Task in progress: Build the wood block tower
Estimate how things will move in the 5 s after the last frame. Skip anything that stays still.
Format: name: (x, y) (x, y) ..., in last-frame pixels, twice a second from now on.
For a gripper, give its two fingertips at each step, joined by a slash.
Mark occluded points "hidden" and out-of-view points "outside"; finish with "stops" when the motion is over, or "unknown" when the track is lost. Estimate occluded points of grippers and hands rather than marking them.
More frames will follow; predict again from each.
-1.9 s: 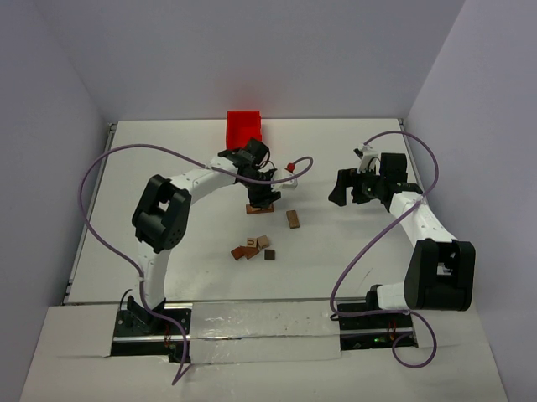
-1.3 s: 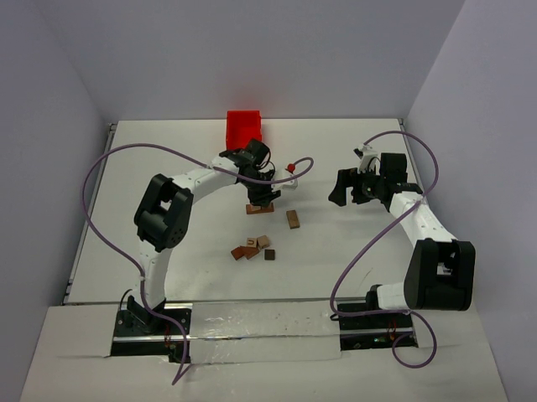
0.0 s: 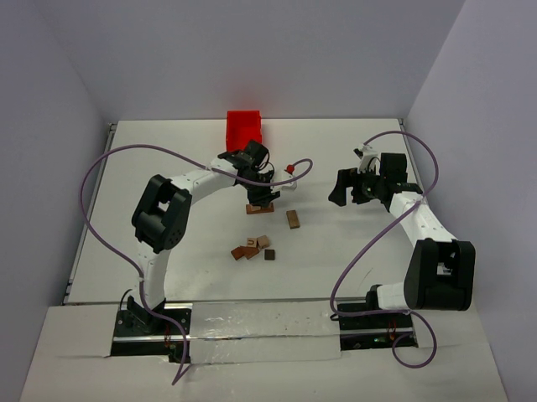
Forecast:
robot's left gripper: (267, 199)/(267, 207) (267, 199)/(267, 207) (266, 200)/(266, 208) (262, 202)/(262, 214) (262, 199)/(263, 214) (262, 197)/(263, 212) (262, 199)/(263, 212) (262, 202)/(263, 212) (262, 203)/(263, 210) (262, 196)/(264, 214) (271, 159)/(274, 184)

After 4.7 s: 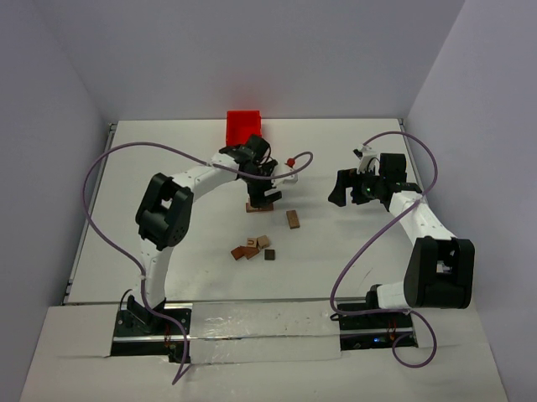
brown rectangular wooden block: (293, 219) (293, 219) (293, 219) hidden (294, 219) (284, 198) (269, 185) (261, 187) (259, 192) (259, 197) (258, 199)
robot's left gripper: (265, 187)/(267, 207) (264, 149)/(271, 175) (215, 156)/(236, 172) (210, 167)/(232, 180) (212, 168)/(233, 182) (206, 162)/(225, 176) (198, 162)/(214, 173) (197, 161)/(212, 172) (195, 160)/(209, 169) stops
robot's right gripper: (329, 198)/(350, 193) (325, 199)/(346, 194) (293, 221)/(310, 214) (287, 227)/(303, 221) (290, 223)/(298, 219) (286, 206)/(290, 199) (269, 186)/(270, 179) (263, 192)/(264, 184) (260, 194)/(261, 186) (261, 202)/(261, 194) (259, 203)/(259, 195)

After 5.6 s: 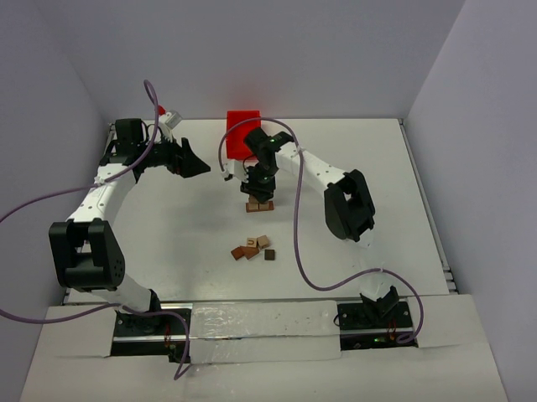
robot's left gripper: (197, 159)/(210, 167) (197, 159)/(210, 167) (197, 159)/(210, 167) (197, 159)/(210, 167) (197, 159)/(210, 167) (197, 159)/(210, 167) (197, 159)/(210, 167) (199, 173)/(210, 190) (247, 217)/(251, 236) (258, 223)/(264, 241) (264, 227)/(268, 244)
robot's right gripper: (261, 203)/(260, 195) (261, 204)/(260, 196) (260, 204)/(260, 196) (259, 206)/(258, 198) (259, 205)/(259, 197) (260, 206)/(259, 197) (256, 209)/(255, 188) (273, 184)/(276, 157) (308, 214)/(318, 198) (314, 205)/(327, 190) (315, 205)/(328, 191)

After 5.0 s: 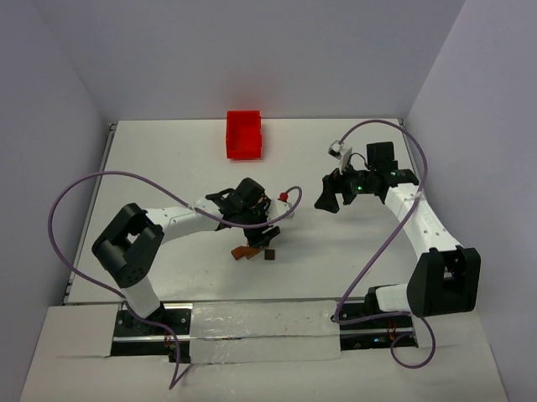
light wooden cube: hidden hidden hidden (258, 213) (252, 199) stops
robot's left gripper: (264, 227)/(268, 244) (263, 230)/(267, 244) (260, 235)/(263, 245) (256, 198)/(257, 206) (247, 187)/(248, 194) (249, 191)/(250, 198) (250, 191)/(251, 198) (252, 192)/(252, 200) (252, 192)/(252, 201) (253, 183)/(254, 203) (226, 152)/(232, 175)
robot's right gripper: (315, 205)/(328, 191) (315, 205)/(328, 191) (315, 206)/(328, 192) (314, 207)/(327, 193) (314, 207)/(327, 194) (314, 208)/(327, 195) (314, 208)/(327, 195) (314, 209)/(326, 195) (314, 209)/(326, 195) (314, 209)/(326, 196) (288, 240)/(292, 217)

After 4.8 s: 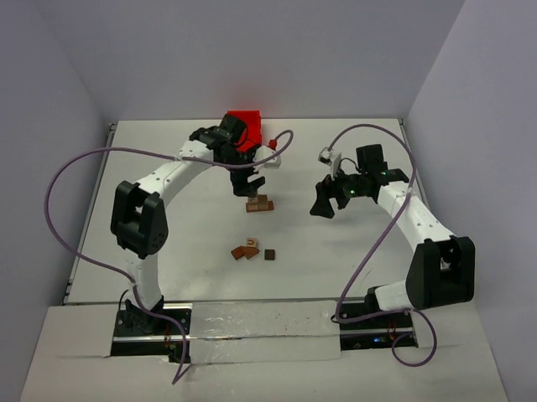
wooden cube with letter U: (252, 243) (252, 243) hidden hidden hidden hidden (262, 229) (271, 212) (272, 197) (268, 196) (265, 197)
robot's left gripper: (253, 175)/(255, 196) (215, 155)/(221, 178) (210, 171)/(214, 192) (200, 173)/(204, 195) (199, 178)/(203, 200) (199, 178)/(203, 200) (198, 177)/(202, 199) (198, 169)/(205, 190) (195, 165)/(205, 184) stops
robot's right gripper: (310, 212)/(321, 197) (281, 245)/(280, 224) (271, 240)/(258, 228) (265, 239)/(249, 231) (261, 242)/(245, 237) (259, 242)/(248, 239) (261, 245)/(253, 240) (280, 217)/(277, 208) (278, 200)/(278, 191) (275, 199)/(274, 191) (271, 200)/(270, 191)

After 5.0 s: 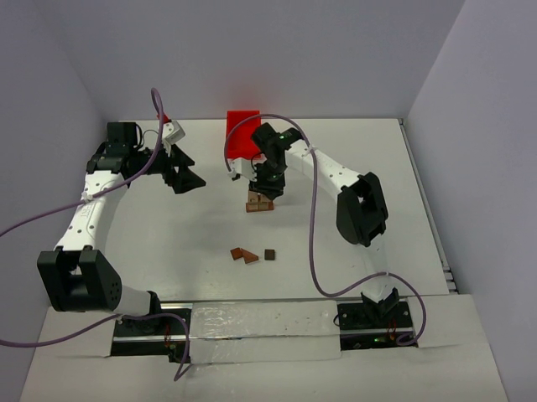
robot's left gripper: (195, 163)/(206, 182) (196, 164)/(206, 182) (196, 164)/(207, 183) (196, 164)/(207, 183) (196, 165)/(207, 183) (196, 165)/(207, 183) (197, 165)/(207, 183) (197, 165)/(207, 183) (197, 165)/(207, 183) (197, 169)/(210, 183) (205, 178)/(223, 186)
robot's right gripper: (271, 200)/(270, 191) (270, 199)/(269, 191) (269, 198)/(269, 190) (268, 199)/(268, 190) (268, 201)/(267, 189) (268, 201)/(267, 189) (266, 201)/(266, 192) (265, 198)/(264, 190) (264, 202)/(263, 189) (265, 205)/(264, 182) (283, 191)/(294, 168)

